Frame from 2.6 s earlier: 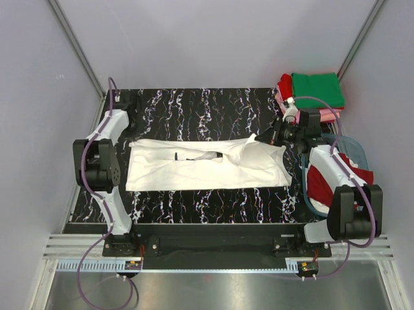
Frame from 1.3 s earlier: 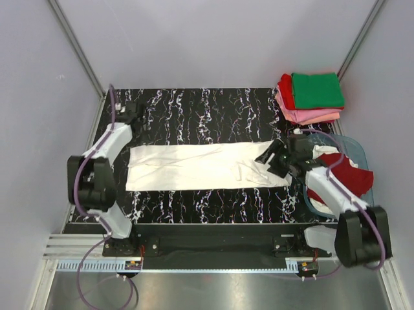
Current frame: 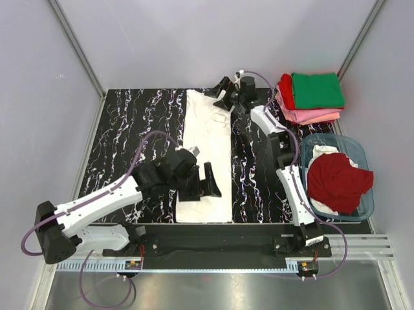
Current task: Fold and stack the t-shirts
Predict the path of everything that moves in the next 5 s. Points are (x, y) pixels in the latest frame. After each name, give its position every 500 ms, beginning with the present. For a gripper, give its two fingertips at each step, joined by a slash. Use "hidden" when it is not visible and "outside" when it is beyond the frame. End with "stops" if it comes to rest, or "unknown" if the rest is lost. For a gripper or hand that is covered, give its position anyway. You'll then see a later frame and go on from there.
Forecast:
white t-shirt: (206, 158) (206, 157) (206, 157) (203, 151) (203, 150) (203, 150) (203, 150) (203, 150) (203, 150) (203, 154) (203, 154)
robot's left gripper: (200, 198)/(220, 194) (179, 153)/(198, 148) (193, 117)/(206, 111) (188, 111)/(199, 101) (165, 118)/(181, 111) (163, 197)/(179, 190) (163, 208)/(177, 200) (169, 207)/(178, 201) (175, 208)/(176, 208) (177, 211)/(177, 211) (178, 218)/(178, 218)
robot's right gripper: (205, 95)/(214, 104) (217, 100)/(227, 108) (213, 136)/(215, 138) (213, 129)/(216, 132) (220, 131)/(230, 138) (226, 203)/(238, 208) (224, 201)/(228, 204) (222, 204)/(228, 207) (223, 206)/(225, 207) (226, 208)/(226, 208) (229, 214)/(229, 214)

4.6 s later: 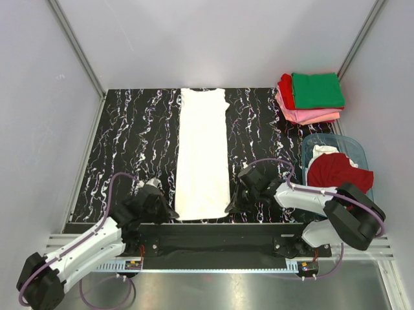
white t-shirt: (203, 156) (203, 154) (203, 141) (203, 137) (203, 135) (203, 134) (203, 134) (204, 136) (205, 151) (205, 159) (205, 159)
robot's left gripper: (177, 215)/(177, 215) (179, 209)/(179, 209) (181, 166)/(181, 166) (181, 149)/(181, 149) (180, 140)/(180, 140) (180, 137)/(181, 137) (167, 121)/(182, 116) (182, 162)/(195, 158) (189, 179)/(201, 176) (176, 188)/(192, 185) (179, 212)/(193, 207)
robot's right gripper: (227, 211)/(227, 211) (228, 206)/(228, 206) (228, 160)/(228, 160) (227, 141)/(227, 141) (223, 138)/(223, 138) (222, 135)/(223, 135) (224, 117)/(237, 123) (219, 159)/(220, 160) (222, 174)/(224, 175) (225, 178)/(242, 184) (241, 193)/(256, 199)

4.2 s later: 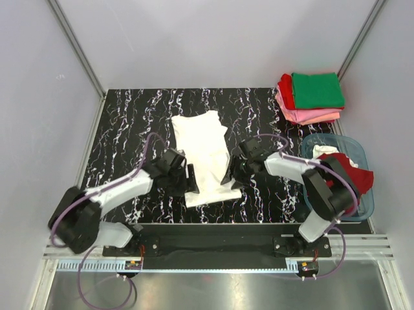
white t-shirt: (205, 160) (205, 159) (205, 159) (205, 159) (205, 160) (204, 162) (202, 164) (202, 164) (202, 165) (201, 172) (200, 173)
robot's left gripper: (184, 193)/(198, 190) (176, 205)/(191, 201) (184, 211)/(198, 205) (190, 208)/(190, 208) (176, 209)/(189, 204) (190, 203)/(190, 203) (173, 209)/(186, 203) (178, 207)/(188, 203) (183, 207)/(183, 207) (180, 216)/(180, 216) (178, 200)/(178, 200)
robot's right gripper: (222, 183)/(231, 187) (234, 188)/(251, 194) (240, 192)/(255, 197) (238, 193)/(252, 198) (235, 194)/(249, 200) (236, 194)/(249, 200) (224, 202)/(236, 207) (224, 202)/(233, 206) (229, 204)/(230, 204) (228, 211)/(228, 211) (224, 195)/(224, 195)

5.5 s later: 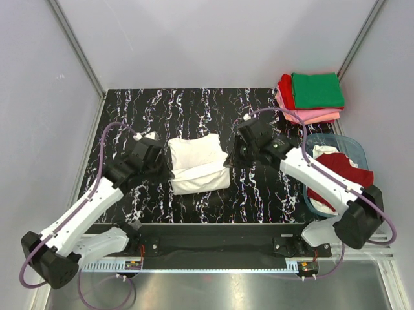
white t-shirt: (199, 164) (197, 160) (198, 154) (195, 155) (190, 156) (189, 157) (189, 157) (187, 157) (217, 140) (245, 129) (272, 118)
robot's left gripper: (173, 175)/(173, 175) (169, 151)/(169, 151) (156, 142)/(172, 134) (168, 142)/(182, 137) (168, 148)/(180, 144) (152, 128)/(173, 125) (142, 169)/(164, 166) (134, 173)/(157, 169) stops
robot's right gripper: (226, 164)/(226, 164) (218, 136)/(218, 136) (215, 124)/(231, 130) (210, 149)/(221, 155) (201, 162)/(211, 167) (208, 140)/(223, 146) (210, 142)/(220, 148) (202, 149)/(202, 149) (233, 130)/(233, 130) (259, 115)/(259, 115) (279, 102)/(279, 102)

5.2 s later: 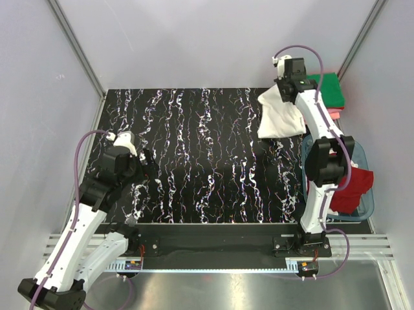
white t-shirt: (281, 114) (294, 99) (301, 88) (304, 85) (307, 84) (310, 86) (313, 87) stops
robot's left gripper: (134, 170)/(157, 166) (135, 170)/(158, 167) (135, 171)/(158, 167) (135, 171)/(158, 167) (135, 171)/(158, 167) (135, 171)/(158, 167) (135, 171)/(158, 167) (134, 170)/(157, 167) (131, 169)/(154, 166) (125, 169)/(148, 165) (123, 169)/(146, 166)
robot's right gripper: (289, 96)/(289, 96) (306, 82)/(306, 82) (311, 67)/(311, 67) (320, 62)/(320, 62) (321, 68)/(321, 68) (329, 62)/(329, 62) (331, 69)/(352, 69) (358, 10)/(386, 19) (243, 126)/(264, 129) (235, 165)/(254, 170) (236, 167)/(253, 173)

